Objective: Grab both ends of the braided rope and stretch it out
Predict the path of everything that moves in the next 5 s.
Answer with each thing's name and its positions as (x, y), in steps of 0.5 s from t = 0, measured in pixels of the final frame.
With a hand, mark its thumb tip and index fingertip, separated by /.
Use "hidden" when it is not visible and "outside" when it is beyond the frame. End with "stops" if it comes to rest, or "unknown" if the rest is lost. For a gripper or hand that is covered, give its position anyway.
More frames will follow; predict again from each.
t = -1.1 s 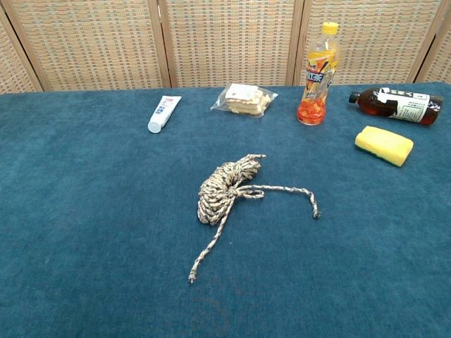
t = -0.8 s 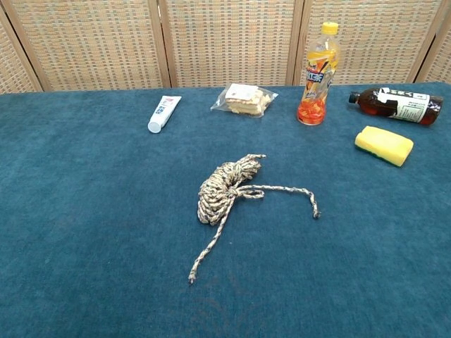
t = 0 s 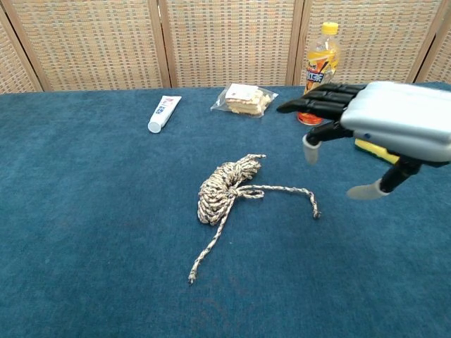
left robot hand: outside outside outside outside outside outside outside outside (87, 232)/(147, 187) (131, 246)/(181, 226) (161, 262)/(201, 255)
right robot hand: (349, 193)/(311, 162) (300, 208)/(271, 197) (311, 208)/(285, 199) (318, 208)/(294, 199) (320, 211)/(303, 205) (313, 212)/(308, 208) (309, 208)/(307, 204) (305, 206)/(303, 202) (302, 206)/(300, 201) (299, 205)/(297, 201) (298, 204)/(296, 200)

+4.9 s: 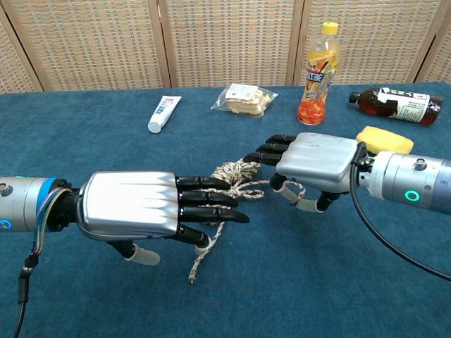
braided rope bundle: (228, 192) (228, 192) (228, 192) (228, 192) (228, 192) (228, 190) (223, 185) (203, 185) (186, 187) (176, 186) (173, 189)
left robot hand: (158, 260)/(199, 253) (175, 268)/(205, 265) (182, 270)/(202, 268) (194, 272)/(203, 270) (192, 273)/(197, 270) (186, 255)/(191, 251) (151, 214)/(156, 210) (91, 164)/(95, 158) (52, 132)/(55, 127) (9, 115)/(12, 109) (0, 101)/(14, 65)
right robot hand: (297, 204)/(296, 200) (300, 204)/(298, 200) (299, 203)/(297, 199) (300, 204)/(298, 199) (300, 203)/(298, 199) (301, 198)/(299, 194) (304, 190)/(302, 185) (309, 177)/(307, 173) (335, 168)/(332, 164) (377, 154)/(373, 150) (395, 160)/(359, 131)

